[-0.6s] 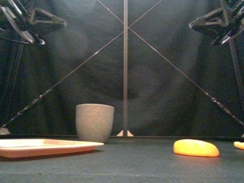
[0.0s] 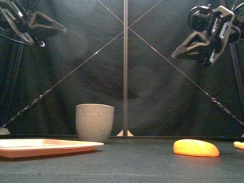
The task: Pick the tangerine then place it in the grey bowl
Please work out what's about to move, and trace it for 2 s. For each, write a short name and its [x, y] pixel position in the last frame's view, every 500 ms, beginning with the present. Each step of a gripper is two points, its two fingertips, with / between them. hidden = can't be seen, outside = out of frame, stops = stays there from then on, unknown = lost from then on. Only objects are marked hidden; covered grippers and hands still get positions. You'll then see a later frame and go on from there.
left gripper: [66, 29]/[65, 31] [66, 29]/[65, 31] [67, 30]/[66, 32] [67, 32]/[66, 34] [67, 35]/[66, 36]
right gripper: [172, 55]/[173, 57] [174, 57]/[173, 77] [196, 71]/[196, 98] [207, 103]/[205, 128] [199, 118]/[197, 138]

